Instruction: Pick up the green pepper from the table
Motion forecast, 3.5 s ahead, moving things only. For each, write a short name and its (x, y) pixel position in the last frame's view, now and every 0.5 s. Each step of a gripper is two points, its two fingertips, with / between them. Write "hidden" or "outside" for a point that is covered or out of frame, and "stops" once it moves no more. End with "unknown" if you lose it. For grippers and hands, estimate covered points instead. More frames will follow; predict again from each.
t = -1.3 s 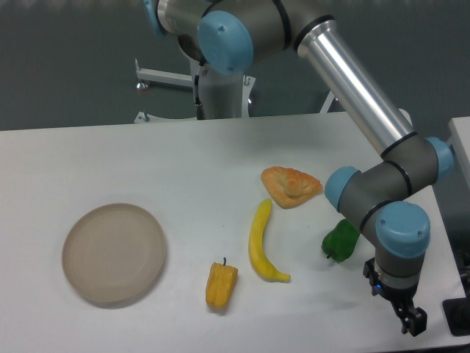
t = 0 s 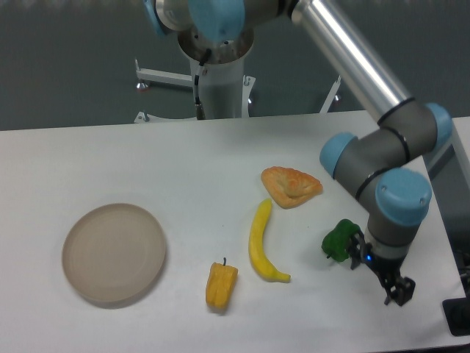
green pepper: (341, 240) (341, 240) (341, 240) (341, 240) (342, 242) (345, 242) (346, 235) (347, 222)
gripper: (386, 302)/(355, 269) (376, 255)/(343, 228) (370, 237)/(335, 217) (366, 240)/(332, 220) (363, 250)/(328, 230) (354, 248)/(335, 238) (357, 240)/(339, 230) (360, 227)/(342, 215)

